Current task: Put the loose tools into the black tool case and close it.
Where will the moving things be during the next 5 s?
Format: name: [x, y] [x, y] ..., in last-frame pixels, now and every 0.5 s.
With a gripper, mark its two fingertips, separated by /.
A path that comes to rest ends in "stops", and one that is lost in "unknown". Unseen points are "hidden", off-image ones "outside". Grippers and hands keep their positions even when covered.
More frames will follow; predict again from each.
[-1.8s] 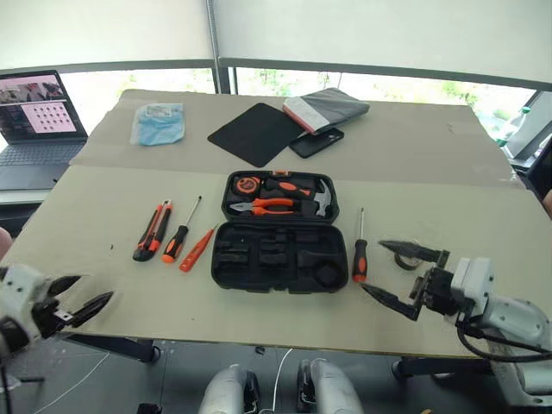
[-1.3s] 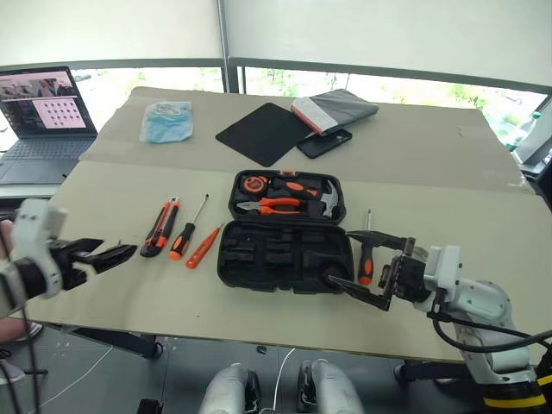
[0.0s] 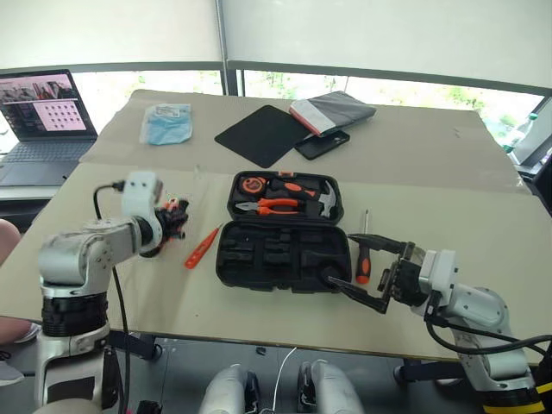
small black and orange screwdriver: [185, 198] [214, 194] [249, 213] [285, 233] [286, 231] [283, 232] stops
left gripper: [179, 210]/[186, 216] [204, 201]/[213, 206] [237, 215]/[240, 221] [269, 229]/[267, 235] [279, 227]/[278, 235] [283, 227]/[283, 236] [270, 227]/[271, 240] [216, 217]/[225, 256] [235, 221]/[246, 261] [245, 228]/[256, 268] [258, 231]/[267, 274]
right gripper: [347, 235]/[328, 278] [359, 233]/[338, 272] [367, 233]/[346, 271] [376, 233]/[354, 269] [376, 239]/[354, 273] [381, 245]/[357, 275] [410, 257]/[381, 277] [444, 277]/[410, 282] [393, 243]/[374, 250] [365, 262]/[361, 268] [363, 262]/[359, 267]

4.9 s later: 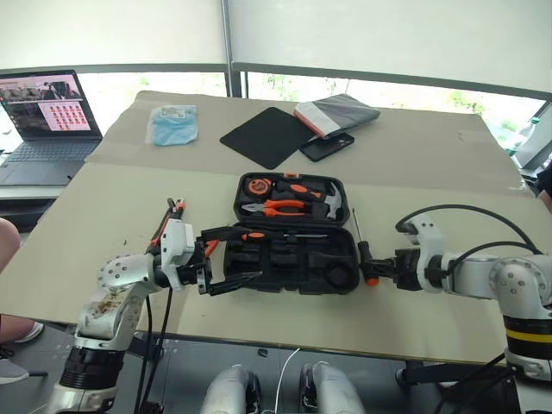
black tool case: [292, 234] [290, 233] [287, 233] [284, 233] [280, 233] [280, 233] [279, 233] [274, 235] [282, 235] stops
small black and orange screwdriver: [282, 234] [280, 234] [277, 234] [273, 234] [270, 234] [270, 234] [268, 234] [264, 235] [273, 235] stops
large black and orange screwdriver: [364, 252] [343, 249] [319, 245] [298, 241] [298, 243] [298, 244] [294, 245] [291, 246] [299, 246] stops
orange voltage tester pen: [208, 248] [207, 248] [206, 248] [204, 248] [200, 248] [199, 249] [197, 250] [195, 250] [204, 248] stops
orange and black utility knife: [166, 227] [167, 227] [165, 227] [161, 228] [157, 229] [157, 229] [155, 230] [152, 232] [161, 228] stops
left gripper: [253, 230]/[262, 273] [240, 234]/[253, 274] [218, 237]/[235, 274] [199, 239]/[220, 273] [197, 239]/[219, 271] [197, 239]/[219, 271] [188, 240]/[211, 268] [131, 252]/[162, 272] [87, 276]/[122, 287] [177, 240]/[206, 254] [193, 239]/[214, 250]
right gripper: [363, 263]/[359, 268] [347, 254]/[344, 261] [327, 244]/[326, 252] [309, 236]/[310, 246] [304, 230]/[304, 240] [298, 229]/[297, 237] [291, 230]/[290, 239] [303, 226]/[297, 247] [351, 228]/[340, 268] [334, 209]/[322, 254] [331, 206]/[318, 252]

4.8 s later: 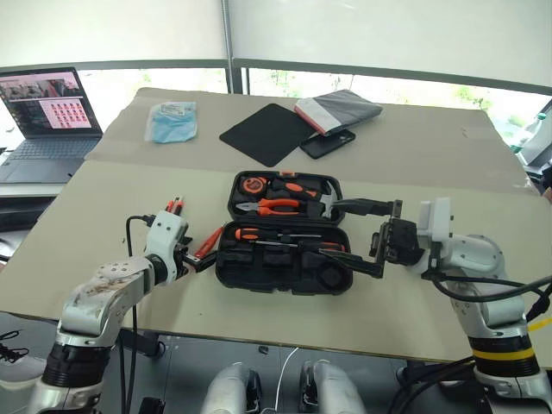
orange voltage tester pen: [207, 247] [198, 241] [248, 240] [251, 249] [254, 250] stops
left gripper: [192, 239]/[219, 254] [195, 239]/[205, 244] [241, 232]/[242, 248] [245, 242]/[244, 255] [249, 244]/[248, 256] [256, 241]/[255, 262] [263, 229]/[261, 252] [263, 241]/[261, 250] [262, 249]/[261, 254] [225, 232]/[231, 241] [149, 235]/[172, 239]
right gripper: [330, 204]/[318, 250] [331, 209]/[318, 254] [347, 224]/[335, 269] [347, 230]/[334, 274] [346, 233]/[333, 277] [340, 235]/[329, 279] [340, 235]/[326, 278] [341, 236]/[327, 278] [341, 235]/[327, 276] [347, 232]/[331, 273] [347, 231]/[331, 273]

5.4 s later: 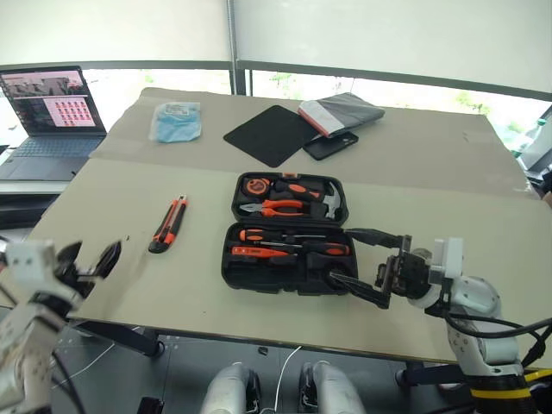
orange voltage tester pen: [262, 253] [259, 253] [260, 253] [261, 253] [260, 253] [261, 253] [265, 259] [269, 262] stops
orange and black utility knife: [168, 225] [191, 237] [224, 249] [258, 261] [273, 270] [277, 270] [280, 280] [283, 284] stops
left gripper: [82, 241]/[120, 241] [151, 229]/[178, 236] [203, 240]/[219, 255] [255, 251]/[260, 274] [275, 259]/[276, 281] [279, 259]/[280, 280] [287, 254]/[288, 281] [286, 257]/[287, 274] [285, 268]/[285, 275] [276, 266]/[277, 279] [246, 247]/[252, 275]
right gripper: [345, 231]/[329, 273] [350, 226]/[334, 268] [358, 229]/[342, 271] [367, 232]/[351, 274] [368, 243]/[352, 285] [364, 246]/[347, 287] [361, 245]/[344, 285] [360, 244]/[343, 283] [360, 244]/[343, 283] [387, 254]/[366, 289] [452, 276]/[422, 305]

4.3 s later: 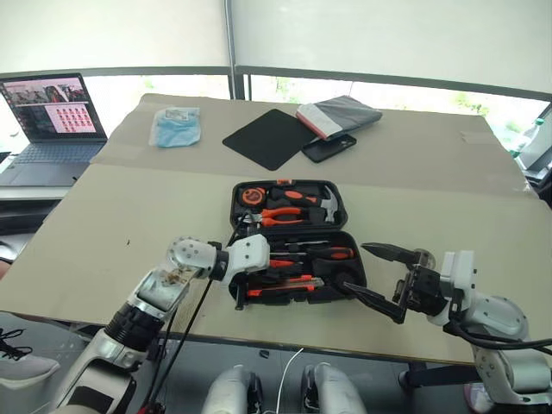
black tool case: [293, 242] [292, 242] [290, 242] [291, 243] [293, 243] [294, 243] [296, 243] [297, 242] [293, 242] [285, 246] [282, 256]
small black and orange screwdriver: [284, 245] [282, 245] [279, 245] [280, 245] [282, 246] [283, 246] [284, 245] [285, 245] [281, 245] [274, 247] [271, 256]
large black and orange screwdriver: [310, 253] [308, 252] [306, 252] [308, 253] [310, 253] [312, 254] [313, 254] [314, 254] [310, 253] [302, 257] [299, 270]
orange voltage tester pen: [267, 263] [266, 263] [264, 264] [265, 264] [266, 265] [267, 265] [269, 264] [269, 264] [265, 264] [257, 267] [250, 274]
orange and black utility knife: [282, 285] [281, 285] [279, 285] [280, 285] [282, 286] [283, 286] [285, 286] [285, 286] [282, 286] [272, 289] [262, 298]
roll of black tape: [422, 261] [419, 260] [416, 258] [420, 260] [425, 263] [400, 267] [363, 274] [349, 281] [345, 279] [336, 285] [328, 304]
left gripper: [288, 274]/[287, 280] [258, 254]/[262, 276] [229, 235]/[236, 273] [244, 233]/[252, 275] [256, 237]/[262, 282] [255, 243]/[261, 289] [250, 250]/[256, 297] [227, 246]/[237, 283] [206, 232]/[219, 248] [216, 228]/[222, 232] [204, 220]/[218, 226]
right gripper: [361, 245]/[343, 283] [426, 267]/[400, 299] [492, 290]/[456, 315] [455, 264]/[435, 287] [427, 266]/[417, 277] [397, 270]/[391, 281] [364, 275]/[361, 290] [355, 252]/[356, 280] [355, 223]/[354, 243] [345, 227]/[343, 236] [351, 222]/[342, 237]

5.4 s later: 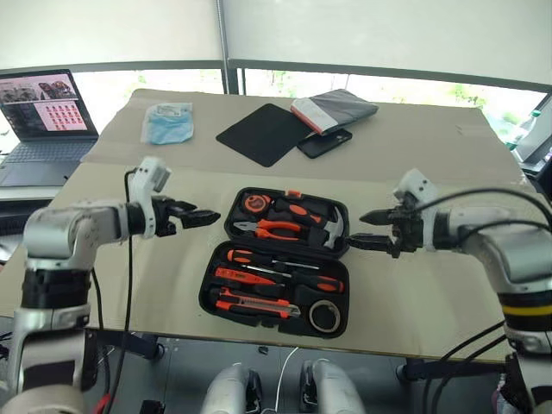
black tool case: [279, 262] [278, 262] [279, 260] [274, 245] [268, 252] [269, 267] [271, 281] [271, 273] [267, 263] [262, 253] [262, 253]
small black and orange screwdriver: [269, 260] [267, 261] [269, 259] [263, 253] [257, 256] hidden hidden hidden hidden hidden hidden
large black and orange screwdriver: [297, 278] [295, 278] [297, 275] [290, 267] [285, 270] hidden hidden hidden hidden hidden hidden
roll of black tape: [323, 316] [322, 316] [321, 312] [317, 301] [317, 303] hidden hidden hidden hidden hidden hidden
left gripper: [197, 206]/[221, 215] [233, 213]/[236, 218] [233, 213]/[236, 217] [215, 209]/[219, 215] [199, 224]/[205, 229] [209, 229]/[213, 234] [218, 234]/[220, 239] [234, 238]/[236, 243] [261, 233]/[263, 238] [289, 229]/[291, 233] [285, 229]/[286, 234]
right gripper: [359, 218]/[344, 240] [336, 231]/[331, 238] [346, 222]/[343, 227] [345, 212]/[343, 218] [342, 231]/[339, 236] [334, 275]/[331, 279] [325, 318]/[323, 323] [320, 303]/[318, 306] [331, 279]/[328, 282] [342, 254]/[339, 258] [317, 262]/[314, 267]

